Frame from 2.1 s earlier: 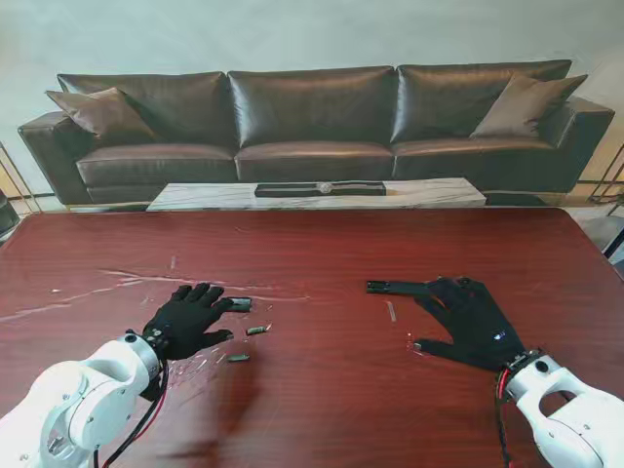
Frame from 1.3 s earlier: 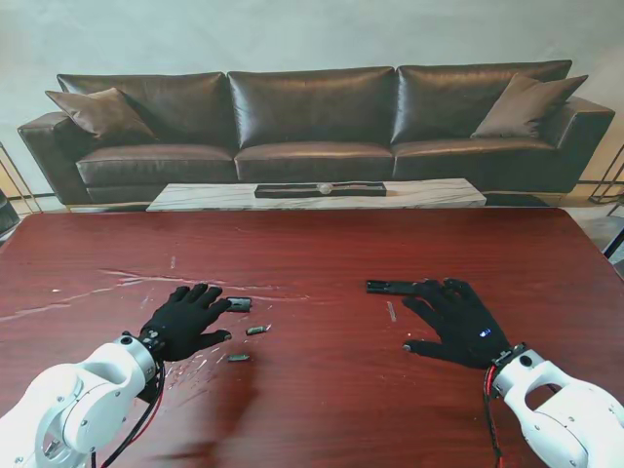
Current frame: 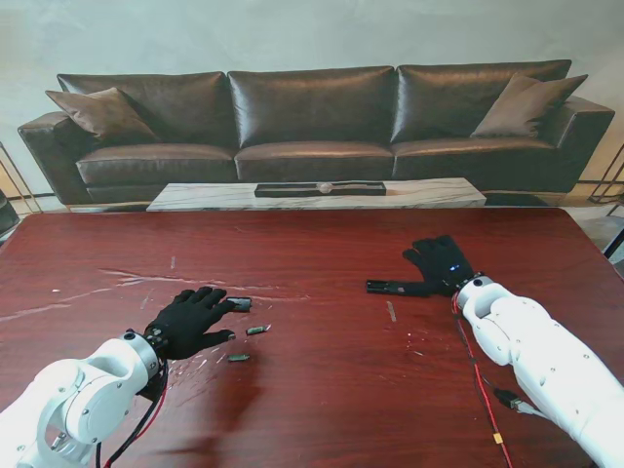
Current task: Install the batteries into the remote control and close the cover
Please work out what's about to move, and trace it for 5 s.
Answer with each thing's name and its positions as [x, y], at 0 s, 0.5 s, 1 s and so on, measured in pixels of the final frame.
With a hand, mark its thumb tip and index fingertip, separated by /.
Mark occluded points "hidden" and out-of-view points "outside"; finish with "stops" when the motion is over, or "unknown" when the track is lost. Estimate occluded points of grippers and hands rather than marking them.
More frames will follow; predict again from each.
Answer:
black remote control: [402, 288] [402, 288] [402, 288] [402, 288] [401, 289] [400, 291] [398, 292] [382, 299] [352, 307] [328, 323] [320, 331]
right robot hand: [416, 291]/[404, 254] [406, 296]/[403, 264] [397, 301]/[402, 273] [395, 298]/[403, 275] [406, 299]/[401, 274] [402, 299]/[398, 272] [400, 300]/[393, 274] [386, 308]/[377, 284] [357, 314]/[348, 291] [332, 330]/[325, 307] [326, 337]/[317, 314]

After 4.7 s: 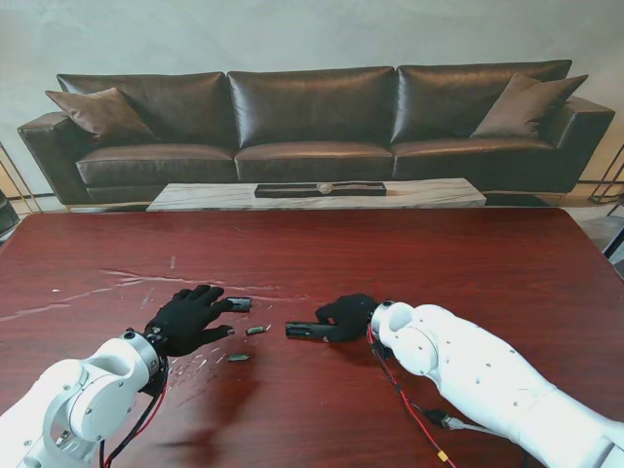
left robot hand: [233, 331]/[232, 303] [231, 331]/[230, 303] [231, 331]/[230, 303] [231, 331]/[230, 303] [232, 331]/[231, 304] [232, 335]/[233, 307] [237, 339]/[240, 311] [248, 338]/[254, 314] [244, 345]/[252, 322] [243, 354]/[250, 335] [243, 360]/[250, 345]
right robot hand: [326, 338]/[319, 315] [326, 337]/[316, 312] [327, 334]/[317, 314] [328, 332]/[319, 317] [333, 327]/[321, 309] [345, 331]/[333, 307] [357, 340]/[347, 310] [362, 343]/[352, 311] stops

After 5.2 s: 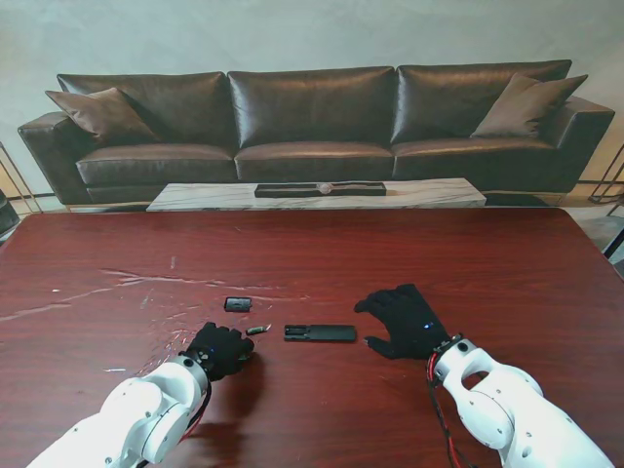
green battery: [238, 358] [238, 358] hidden hidden hidden hidden hidden hidden hidden hidden [245, 342]
left robot hand: [244, 362]/[252, 347] [245, 361]/[252, 346] [247, 360]/[253, 344] [250, 359]/[260, 343] [252, 359]/[262, 343] [252, 358]/[263, 343] [251, 357]/[261, 342] [250, 356]/[259, 341] [249, 356]/[260, 340] [248, 353]/[256, 338] [248, 345]/[256, 329]

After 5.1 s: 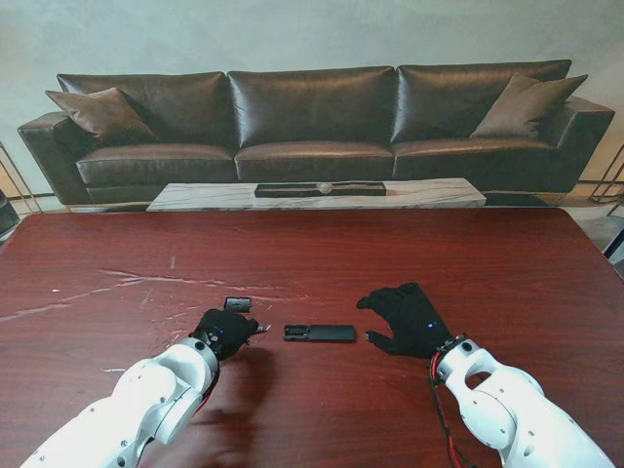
green battery: [245, 342] [268, 330] [290, 318] [296, 322] [298, 325] [297, 328] stops
left robot hand: [248, 343]/[256, 328] [272, 331]/[282, 315] [293, 319]/[302, 302] [299, 324]/[309, 305] [302, 326]/[312, 309] [300, 329]/[309, 311] [299, 331]/[309, 314] [298, 331]/[308, 313] [298, 328]/[310, 309] stops
right robot hand: [366, 335]/[357, 306] [365, 335]/[356, 307] [360, 337]/[353, 309] [359, 337]/[353, 310] [358, 338]/[352, 311] [357, 338]/[351, 311] [357, 338]/[351, 311] [356, 340]/[350, 312] [353, 341]/[347, 314] [346, 333]/[335, 313] [342, 337]/[330, 317]

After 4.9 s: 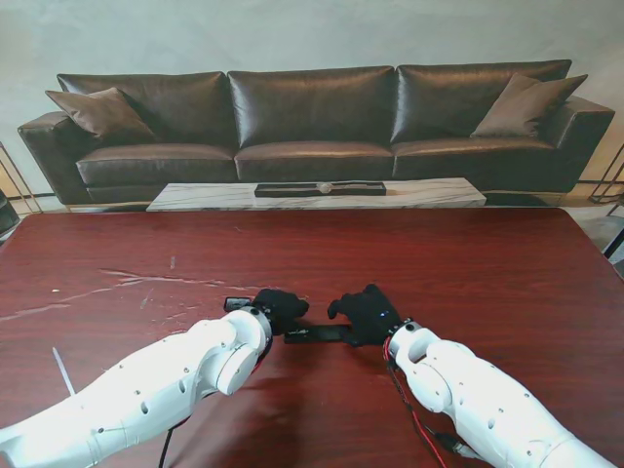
right robot hand: [342, 336]/[331, 316] [338, 339]/[330, 321] [335, 339]/[330, 320] [334, 338]/[330, 319] [332, 336]/[330, 319] stops

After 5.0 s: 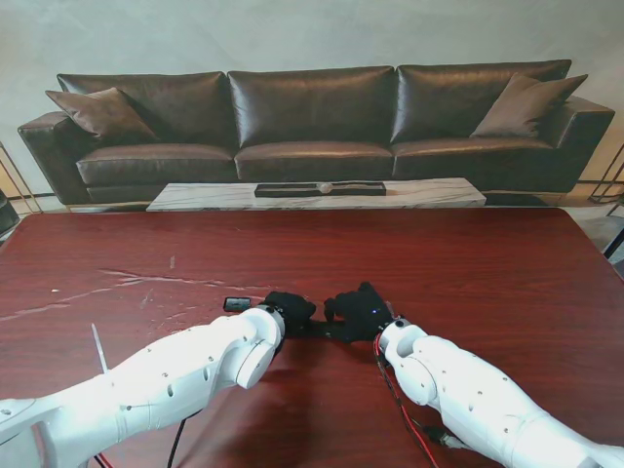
left robot hand: [300, 331]/[312, 313] [298, 330]/[310, 312] [292, 321]/[307, 299] [266, 323]/[283, 297] [257, 329]/[267, 308] [260, 331]/[269, 313] [259, 334]/[268, 316] [258, 338]/[270, 319] [258, 340]/[271, 321] [257, 342]/[273, 320] [251, 344]/[272, 309]

